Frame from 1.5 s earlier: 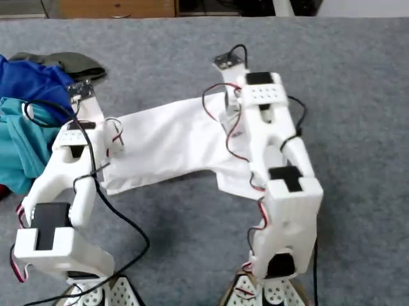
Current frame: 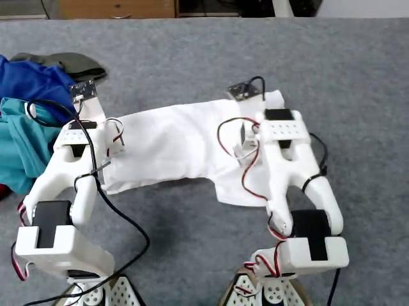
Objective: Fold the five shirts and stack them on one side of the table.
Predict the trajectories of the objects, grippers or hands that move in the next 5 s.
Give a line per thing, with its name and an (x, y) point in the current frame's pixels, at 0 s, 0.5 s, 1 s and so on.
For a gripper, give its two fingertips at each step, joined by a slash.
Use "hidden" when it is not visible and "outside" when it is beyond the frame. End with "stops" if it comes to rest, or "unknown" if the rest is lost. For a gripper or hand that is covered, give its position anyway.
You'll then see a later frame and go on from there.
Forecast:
left gripper: (111, 159)/(105, 160) (110, 157)/(104, 158) (110, 148)/(104, 149) (109, 143)/(102, 145) (107, 140)/(100, 142) (112, 132)/(106, 134) (104, 129)/(98, 131) (100, 124)/(94, 126) (91, 136)/(85, 138) (91, 165)/(85, 167) (95, 171)/(88, 173)
right gripper: (252, 166)/(259, 165) (258, 128)/(265, 126) (269, 108)/(276, 106) (273, 103)/(279, 102) (275, 100)/(281, 99) (277, 96)/(283, 96) (271, 101)/(277, 100) (277, 94)/(283, 94) (286, 82)/(293, 82) (292, 89)/(299, 88) (293, 121)/(300, 121)

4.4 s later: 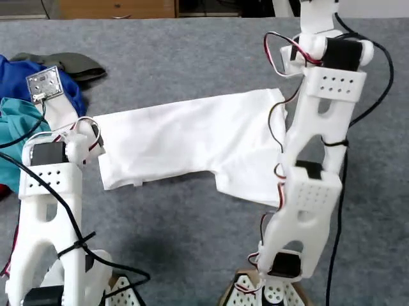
left gripper: (90, 164)/(84, 166) (95, 170)/(89, 171) (93, 176)/(86, 178) (89, 178)/(83, 180) (87, 176)/(81, 178) (90, 173)/(83, 175) (94, 171)/(87, 173) (99, 168)/(92, 170) (105, 165)/(97, 166) (110, 161)/(102, 163) (113, 155)/(104, 156)
right gripper: (292, 82)/(299, 82) (291, 117)/(298, 116) (298, 141)/(305, 140) (292, 146)/(299, 145) (283, 141)/(290, 139) (279, 136)/(286, 135) stops

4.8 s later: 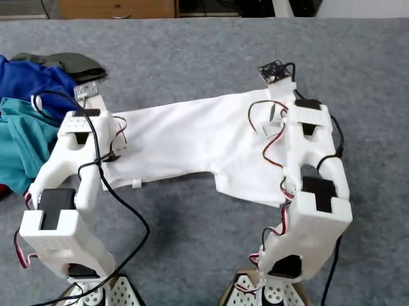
left gripper: (114, 159)/(105, 161) (111, 148)/(103, 150) (109, 137)/(100, 139) (103, 137)/(95, 138) (93, 151)/(86, 153) (92, 156)/(85, 158) (93, 158)/(86, 160) (95, 155)/(88, 157) stops
right gripper: (279, 142)/(285, 140) (281, 135)/(287, 133) (283, 128)/(289, 127) (282, 133)/(289, 131) (279, 155)/(286, 154) (270, 183)/(277, 180) (259, 212)/(267, 208) (257, 215)/(268, 211) (254, 214)/(273, 204) stops

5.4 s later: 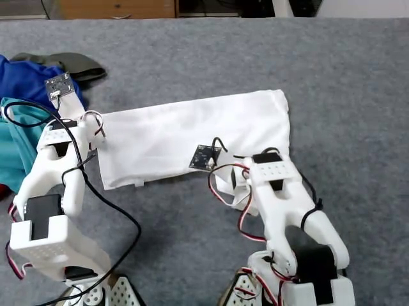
white shirt: (199, 142) (199, 142) (199, 142) (198, 143) (194, 140) (191, 136) stops
right gripper: (253, 212)/(274, 201) (255, 207)/(268, 201) (256, 206)/(263, 203) (260, 201)/(267, 198) (259, 173)/(265, 171) (249, 145)/(255, 143) (250, 144)/(256, 142) (251, 143)/(258, 141) (252, 142)/(259, 140) (235, 146)/(243, 143) (231, 139)/(241, 136)

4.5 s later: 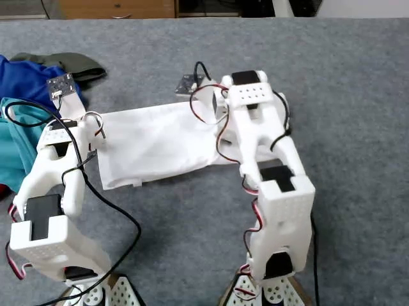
left gripper: (95, 155)/(88, 157) (95, 155)/(88, 157) (95, 155)/(88, 157) (95, 155)/(88, 157) (95, 154)/(88, 156) (95, 154)/(88, 156) (95, 154)/(88, 156) (95, 154)/(88, 156) (95, 154)/(88, 156) (95, 154)/(88, 156) (75, 141)/(68, 143)
right gripper: (235, 146)/(243, 143) (231, 139)/(241, 136) (226, 132)/(239, 128) (258, 138)/(268, 136) (261, 137)/(270, 134) (264, 135)/(272, 133) (267, 135)/(274, 133) (266, 131)/(274, 129) (269, 119)/(276, 117) (277, 97)/(284, 96) (289, 99)/(296, 99)

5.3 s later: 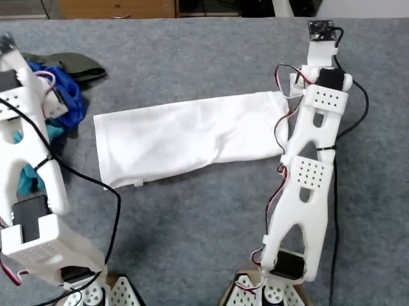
white shirt: (191, 136) (191, 136) (191, 136) (191, 136) (191, 136) (191, 136) (200, 133) (219, 131) (231, 128) (236, 125) (238, 125)
left gripper: (56, 128)/(49, 131) (64, 136)/(53, 140) (110, 141)/(79, 149) (111, 151)/(81, 156) (111, 151)/(89, 157) (107, 152)/(99, 154) (131, 126)/(125, 127) (195, 118)/(189, 117) (231, 118)/(225, 116) (250, 121)/(244, 118) (261, 126)/(256, 123)
right gripper: (296, 102)/(303, 102) (311, 103)/(318, 103) (320, 100)/(327, 101) (320, 100)/(327, 101) (320, 100)/(327, 101) (320, 100)/(327, 101) (353, 107)/(359, 110) (361, 110)/(367, 112) stops

